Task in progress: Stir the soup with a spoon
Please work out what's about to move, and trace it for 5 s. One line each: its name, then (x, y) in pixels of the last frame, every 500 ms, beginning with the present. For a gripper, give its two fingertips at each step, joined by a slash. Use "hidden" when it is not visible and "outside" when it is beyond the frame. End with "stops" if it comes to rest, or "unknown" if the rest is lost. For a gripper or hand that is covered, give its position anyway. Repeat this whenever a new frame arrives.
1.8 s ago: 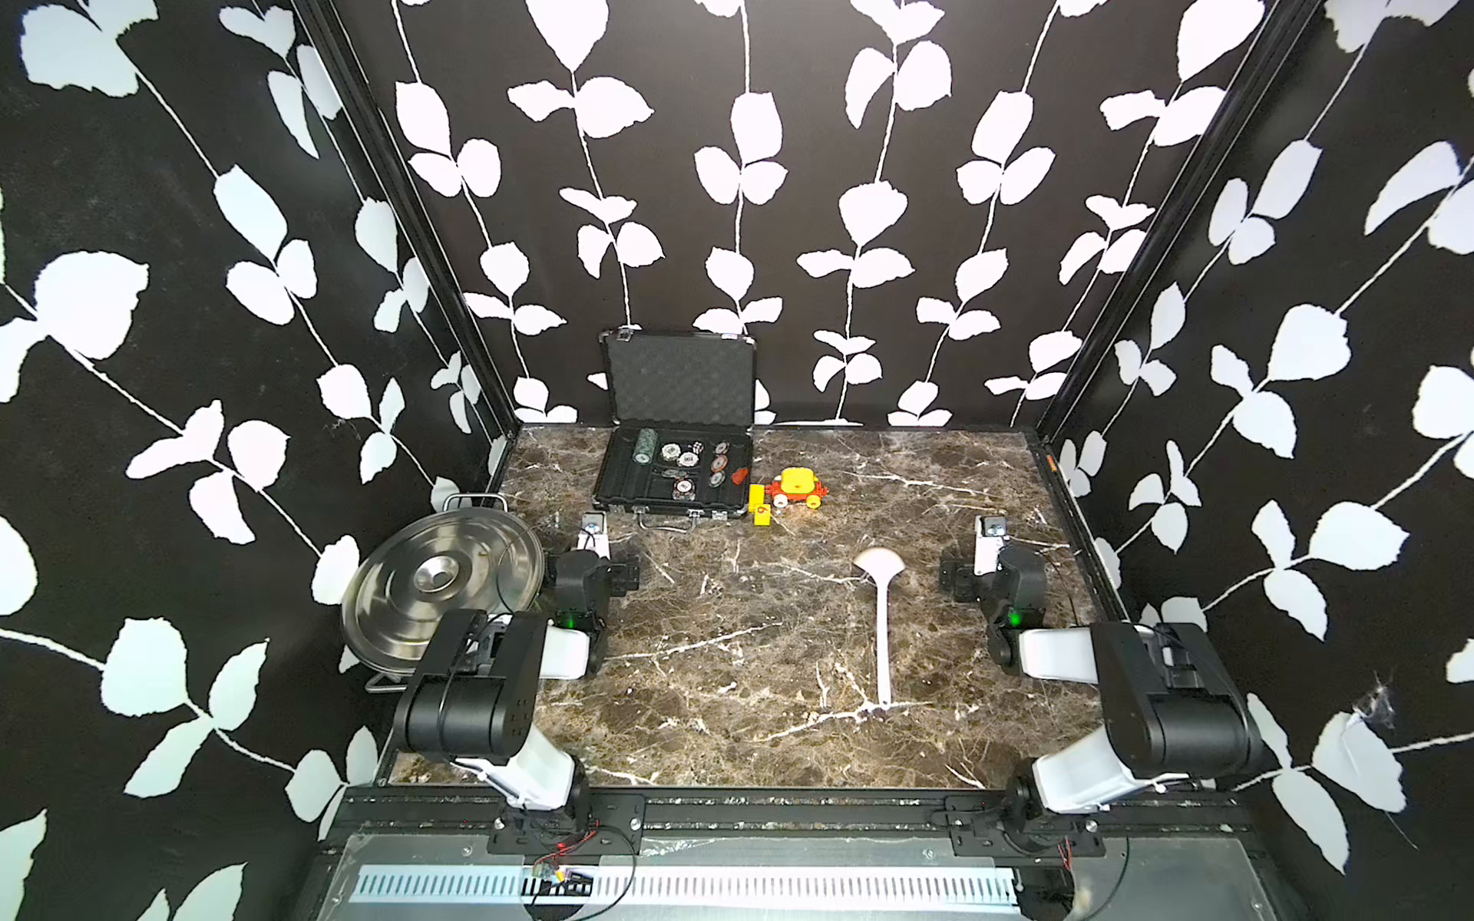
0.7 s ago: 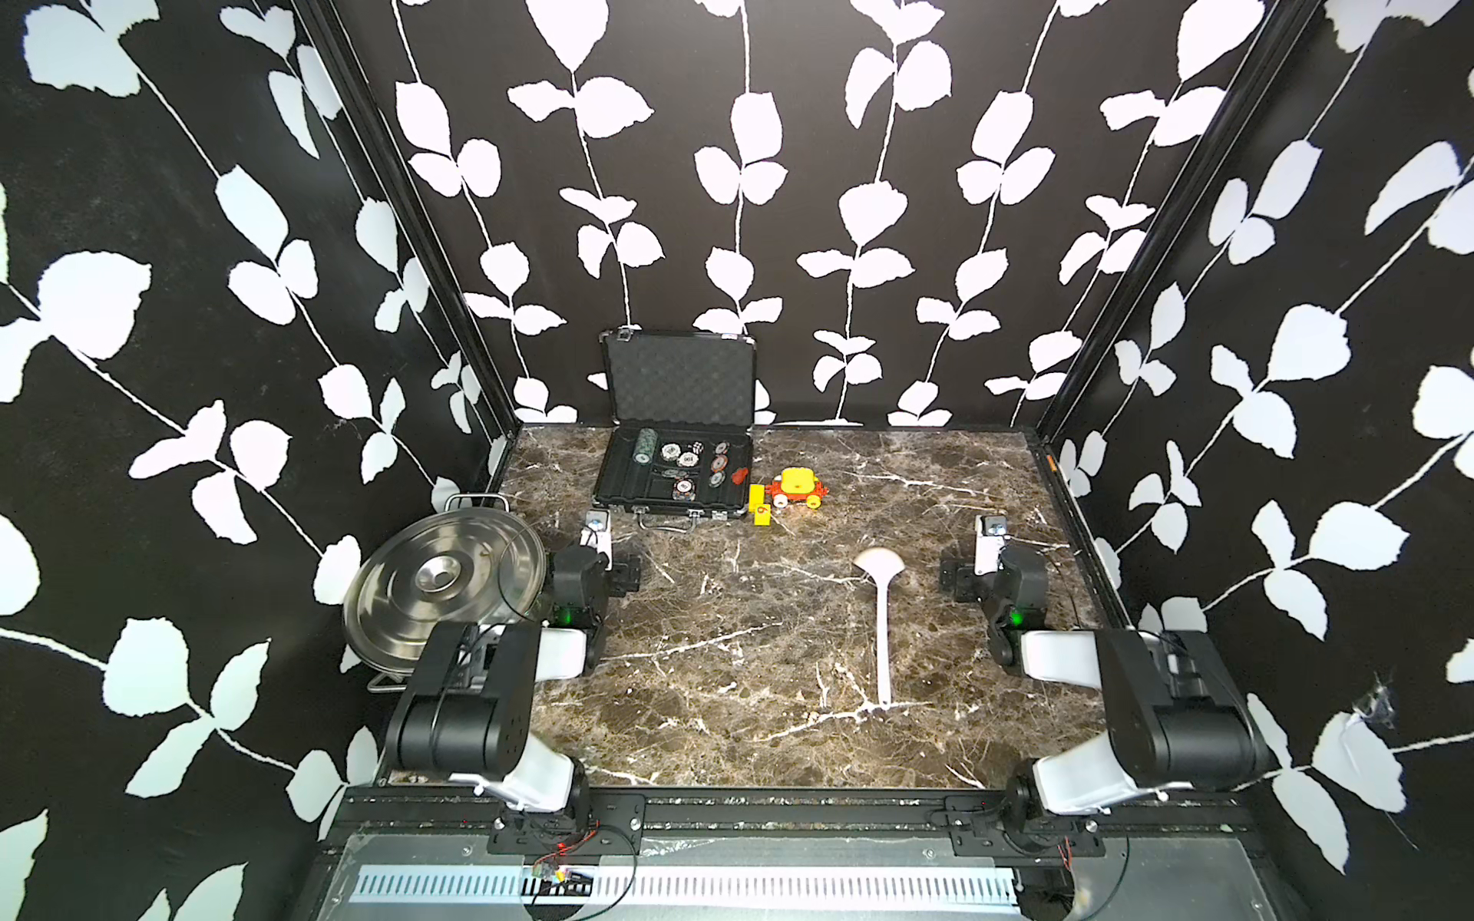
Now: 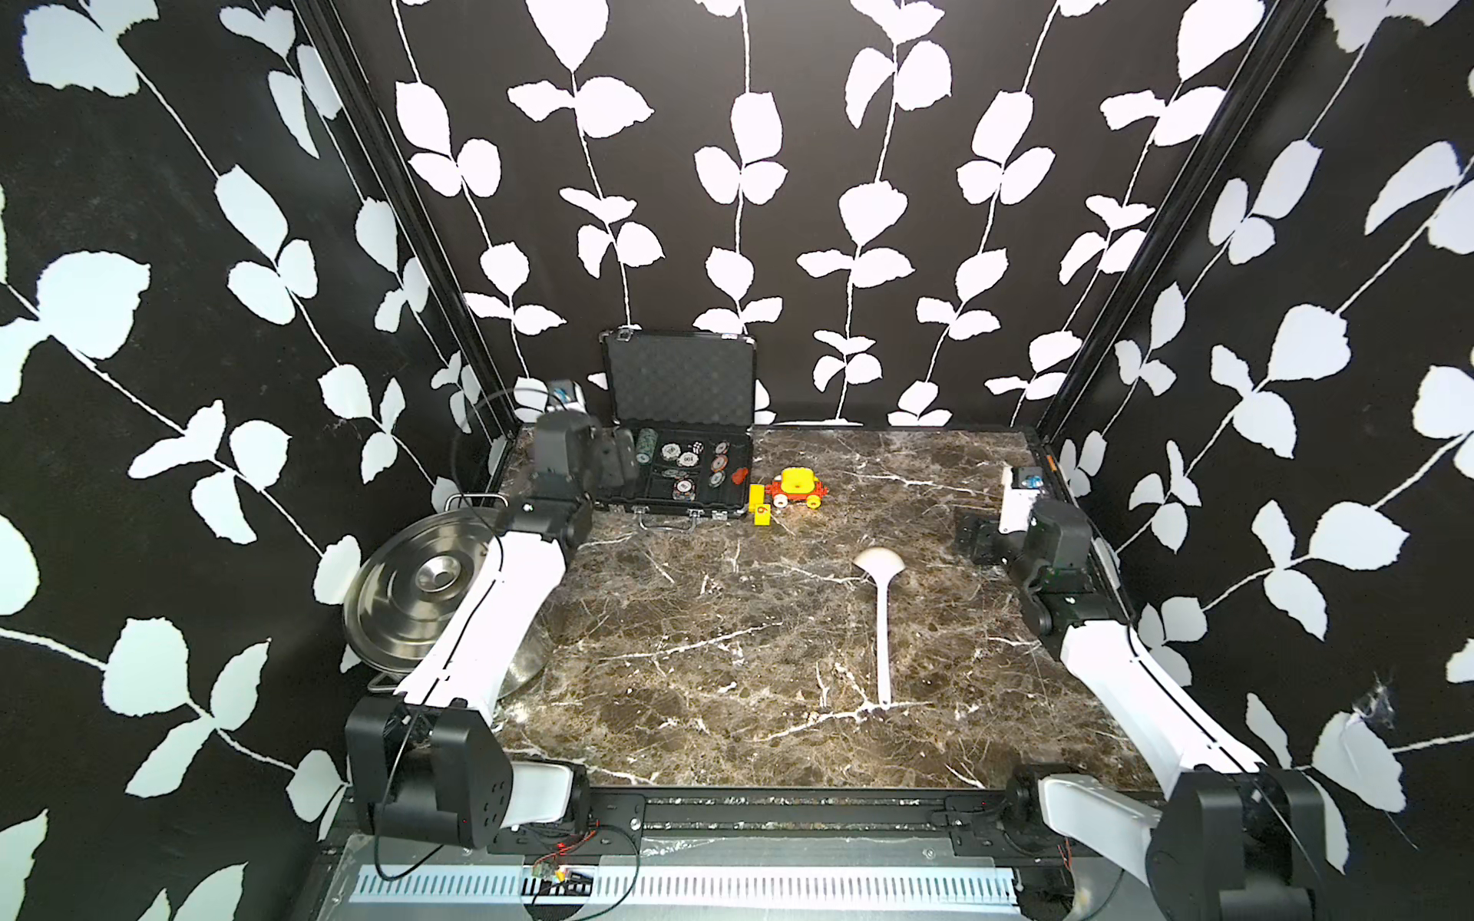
stainless steel pot: (451, 603) (451, 603) (451, 603) (451, 603) (453, 603) (465, 602) (530, 600) (644, 597) (744, 597) (775, 600) (778, 601)
round steel lid with knob: (445, 589) (445, 589) (445, 589) (445, 589) (446, 589) (458, 588) (525, 584) (640, 581) (743, 581) (775, 581) (778, 580)
robot's left gripper: (559, 451)/(620, 441) (504, 480)/(551, 444) (490, 498)/(521, 456) (489, 503)/(512, 467) (500, 501)/(511, 485) (531, 504)/(533, 501) (621, 524)/(624, 522) (754, 554)/(756, 552) (853, 577)/(856, 576) (890, 589)/(893, 589) (879, 573)/(913, 576)
robot's right gripper: (957, 510)/(1010, 513) (902, 502)/(946, 495) (878, 510)/(919, 501) (873, 515)/(910, 506) (873, 516)/(909, 508) (872, 527)/(907, 520) (883, 518)/(920, 514) (906, 522)/(943, 523) (924, 521)/(963, 525) stops

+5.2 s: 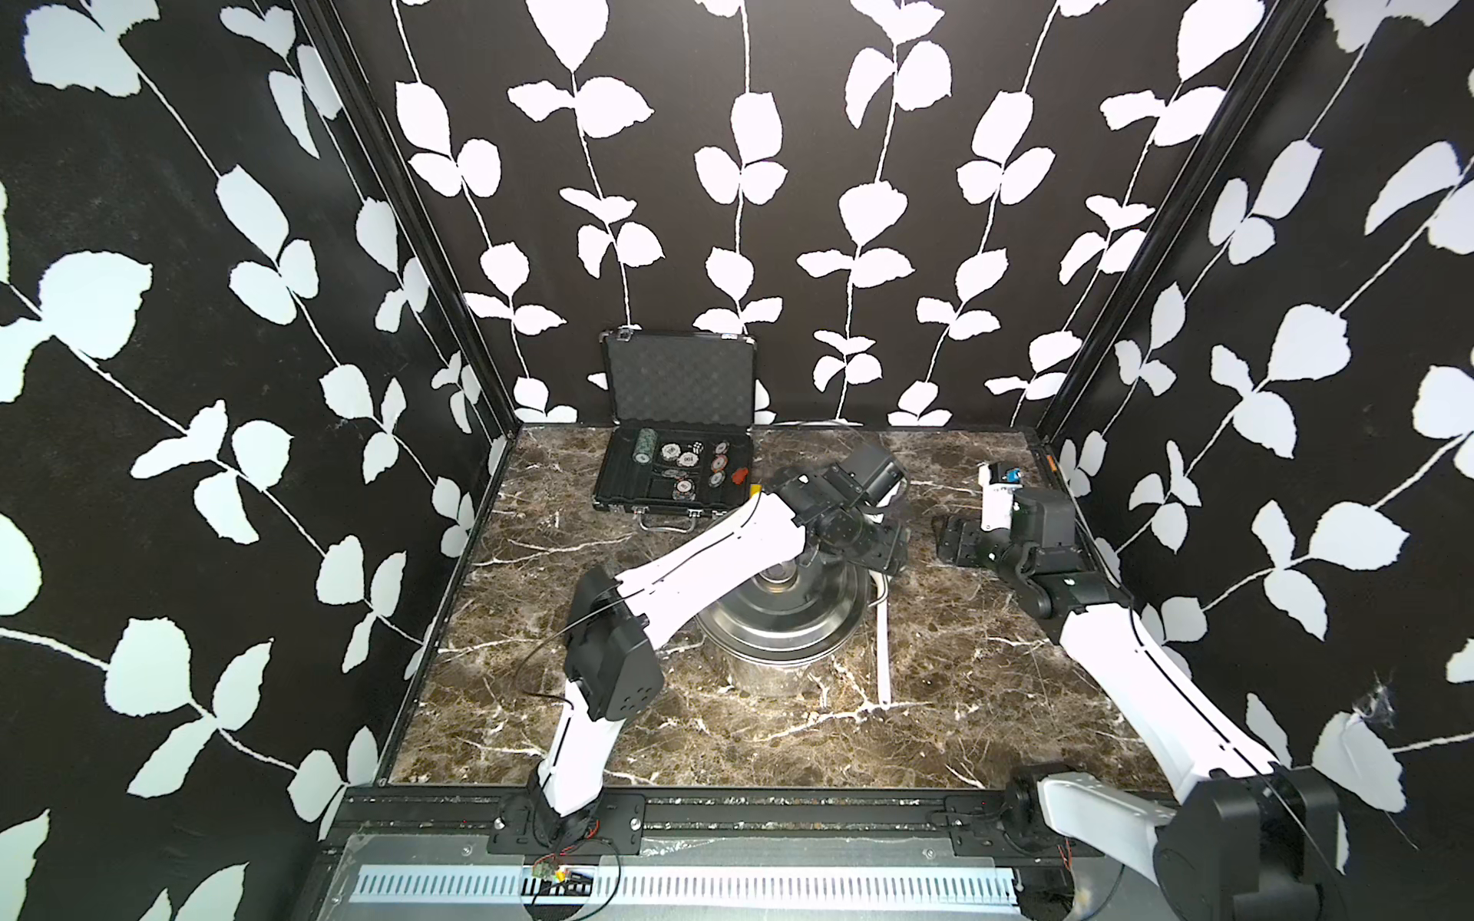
round steel lid with knob: (778, 580) (778, 580) (778, 580) (778, 580) (778, 580) (778, 580) (778, 580) (782, 552) (810, 498) (996, 508) (1003, 590)
robot's left gripper: (863, 550)/(904, 560) (690, 468)/(755, 482) (560, 539)/(625, 532) (552, 564)/(616, 553) (555, 562)/(618, 551) (558, 560)/(621, 548) (558, 559)/(620, 547) (525, 570)/(590, 553) (517, 570)/(583, 552) (545, 560)/(611, 551) (550, 543)/(616, 538)
robot's right gripper: (934, 519)/(978, 522) (908, 503)/(952, 498) (782, 539)/(827, 510) (754, 584)/(799, 548) (754, 588)/(796, 556) (764, 583)/(795, 558) (767, 579)/(793, 559) (760, 564)/(787, 545) (796, 492)/(827, 478) (982, 499)/(1018, 501) (989, 575)/(1022, 584)

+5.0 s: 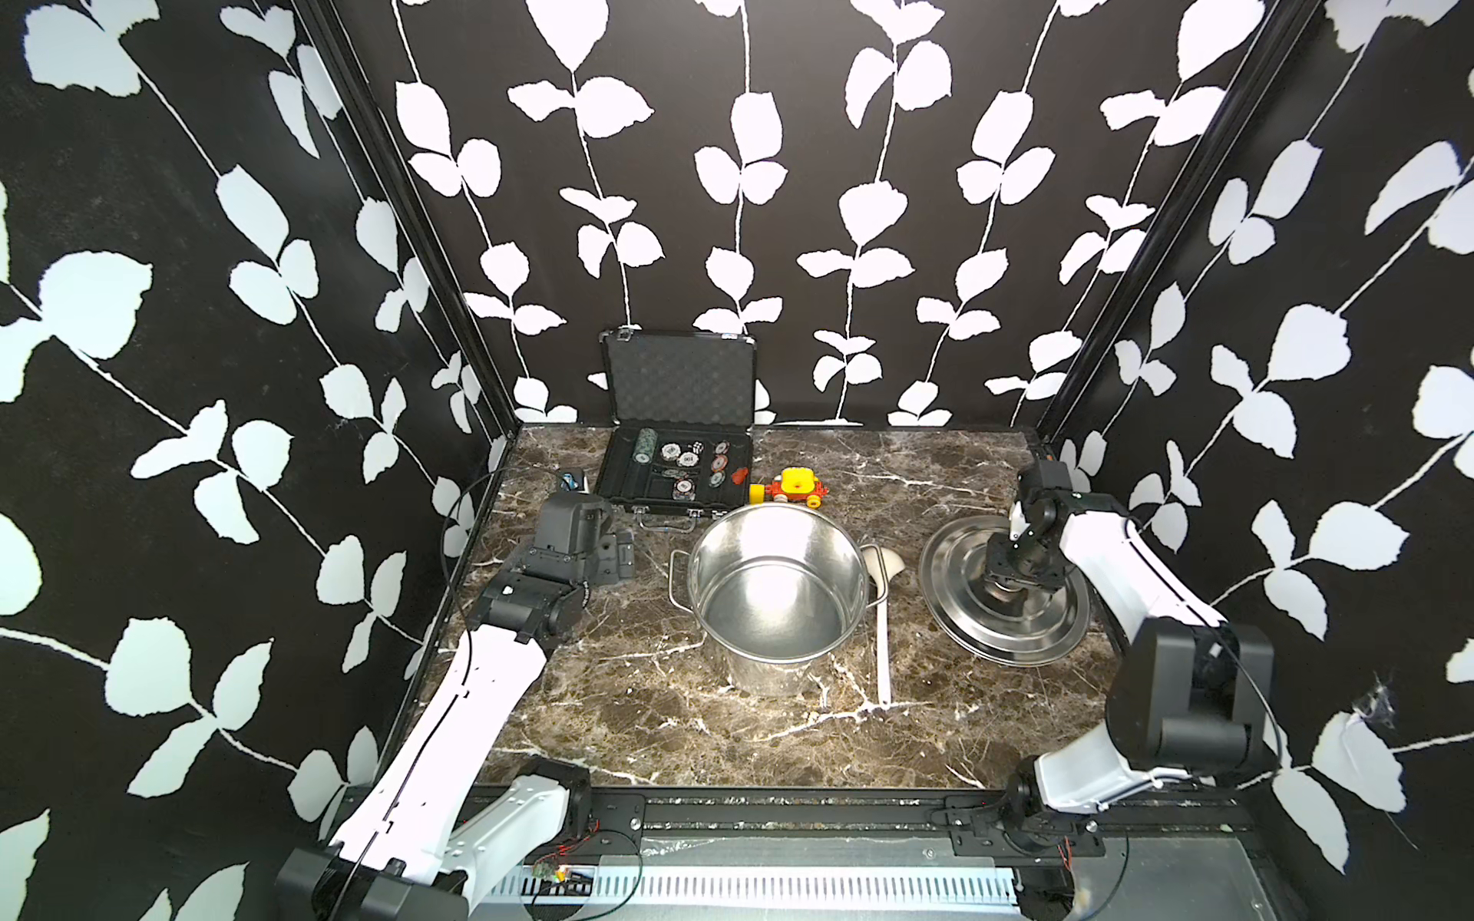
white ladle spoon: (882, 617) (882, 617) (882, 617) (882, 617) (882, 617) (882, 617) (892, 585) (929, 531) (852, 520) (831, 530) (810, 541)
robot's left gripper: (551, 544)/(617, 539) (540, 531)/(608, 527) (545, 524)/(613, 524) (572, 499)/(638, 506) (586, 485)/(651, 493) (577, 488)/(643, 494) (589, 479)/(654, 488) (777, 518)/(795, 585) (873, 563)/(870, 615) (865, 583)/(863, 599) (858, 572)/(859, 576)
robot's right gripper: (990, 573)/(1023, 582) (975, 587)/(1006, 596) (966, 585)/(1009, 598) (906, 586)/(944, 590) (874, 633)/(898, 638) (870, 616)/(876, 618) (872, 593)/(875, 593) (919, 522)/(922, 522) (830, 515)/(831, 516) (803, 521)/(804, 522) (799, 527)/(809, 542)

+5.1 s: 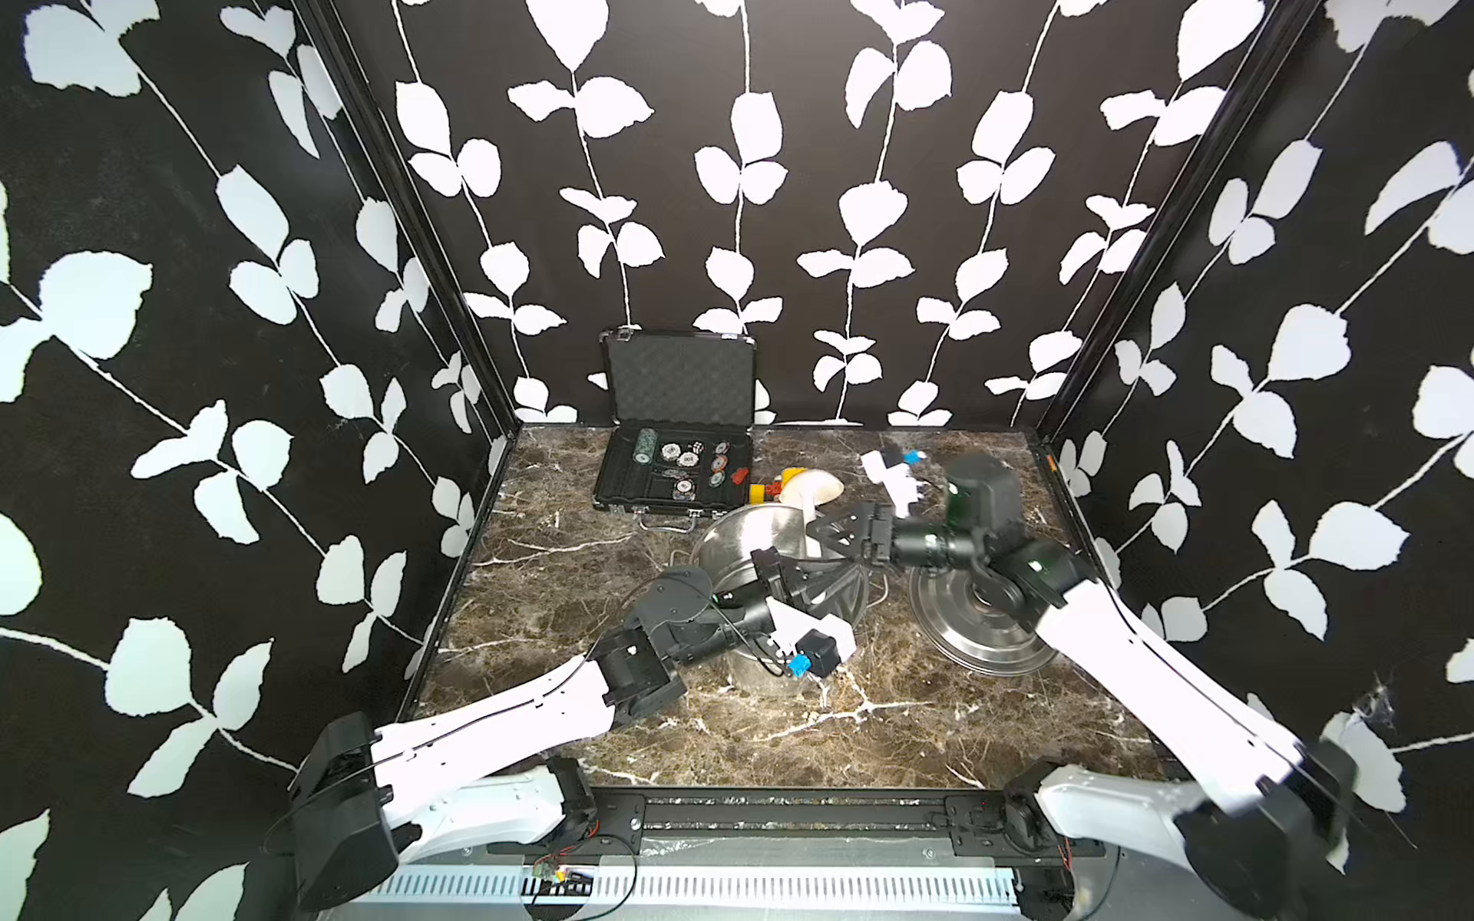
white ladle spoon: (806, 543) (777, 550) (765, 590) (738, 594) (737, 562) (801, 555) (821, 597) (772, 618) (747, 591) (753, 548) (822, 569)
robot's left gripper: (854, 564)/(854, 568) (796, 490)/(799, 494) (807, 552)/(809, 555) (767, 542)/(769, 545) (762, 501)/(764, 503) (840, 493)/(843, 495) (879, 557)/(881, 560) (835, 600)/(837, 604) (753, 536)/(755, 538) (782, 486)/(784, 488) (869, 515)/(871, 518)
robot's right gripper: (808, 530)/(824, 544) (898, 532)/(948, 535) (908, 525)/(967, 525) (904, 529)/(964, 526) (903, 532)/(963, 526) (906, 531)/(966, 526) (922, 531)/(984, 530) (915, 531)/(976, 531) stops

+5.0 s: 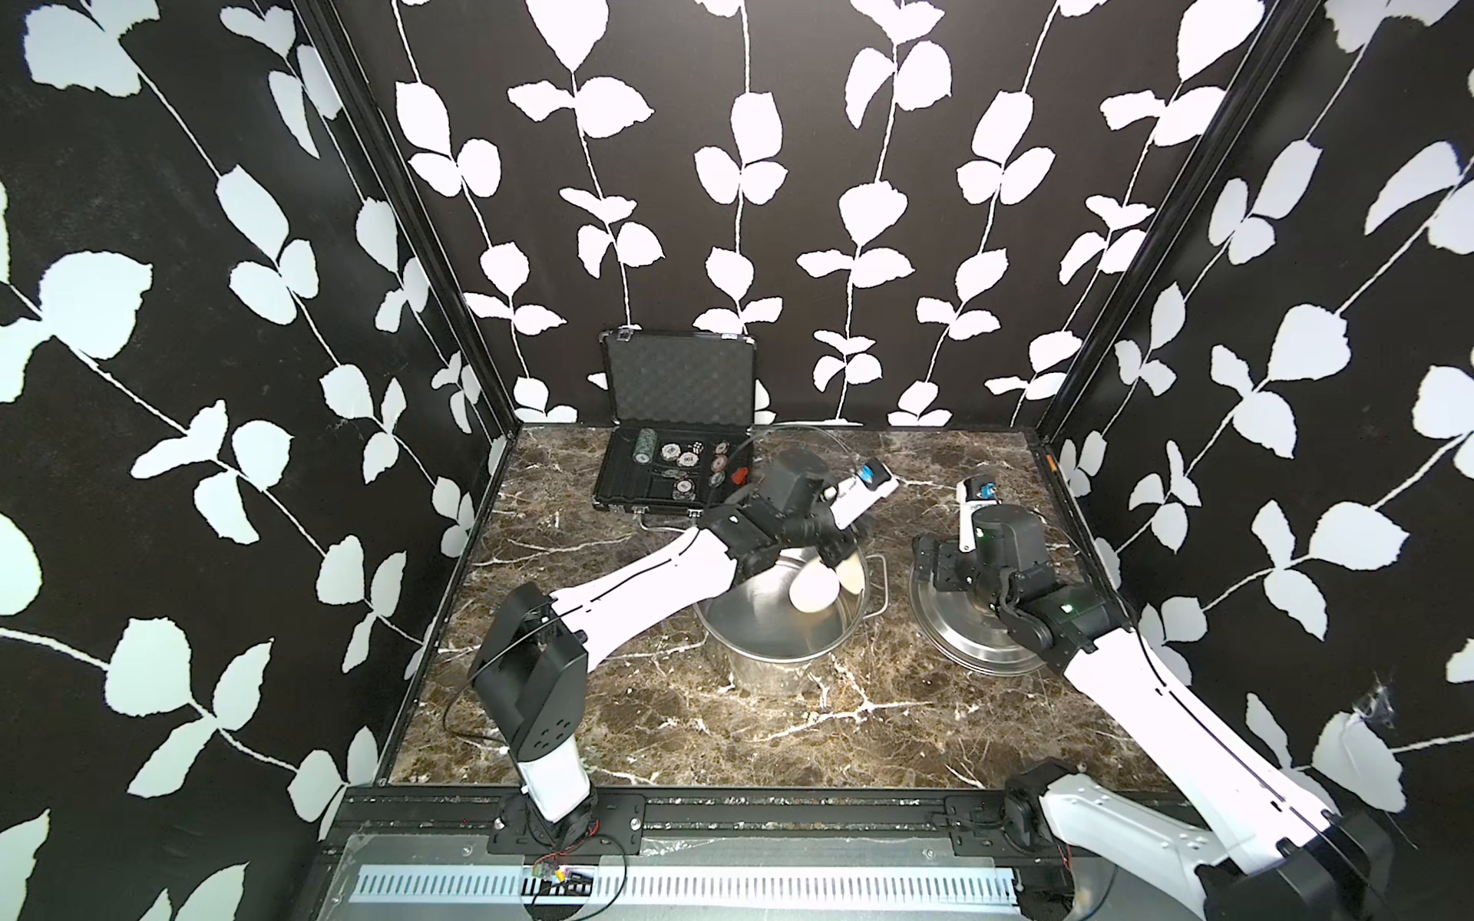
white ladle spoon: (822, 569) (807, 619) (765, 629) (737, 597) (752, 550) (764, 564) (770, 595) (776, 626) (734, 585) (757, 546) (826, 573)
robot's left gripper: (869, 515)/(871, 518) (874, 596)/(875, 600) (814, 597)/(816, 600) (765, 541)/(768, 543) (776, 486)/(778, 488) (852, 495)/(854, 497) (882, 567)/(884, 570) (827, 589)/(828, 593) (757, 522)/(759, 524) (786, 474)/(788, 476) (884, 524)/(885, 527)

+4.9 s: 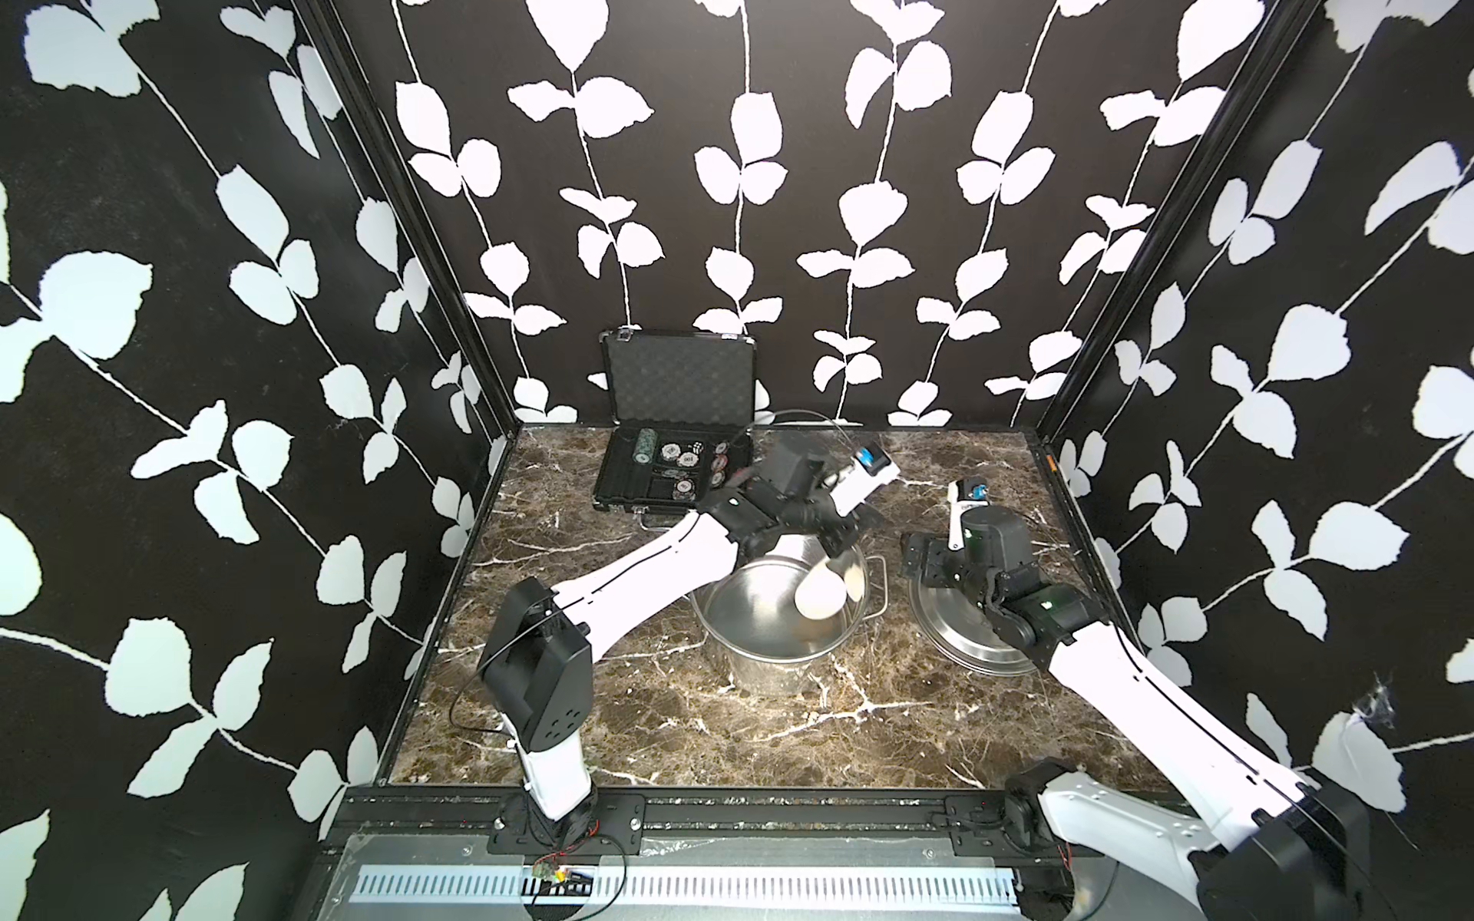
white ladle spoon: (827, 566) (819, 612) (772, 600) (739, 566) (775, 546) (826, 565) (819, 604) (772, 614) (743, 569) (791, 542) (841, 580)
robot's left gripper: (875, 512)/(877, 514) (884, 583)/(885, 586) (824, 578)/(825, 581) (764, 503)/(767, 505) (803, 464)/(805, 466) (880, 510)/(882, 512) (876, 558)/(877, 561) (821, 572)/(823, 575) (772, 509)/(775, 511) (827, 481)/(829, 483) (893, 534)/(894, 537)

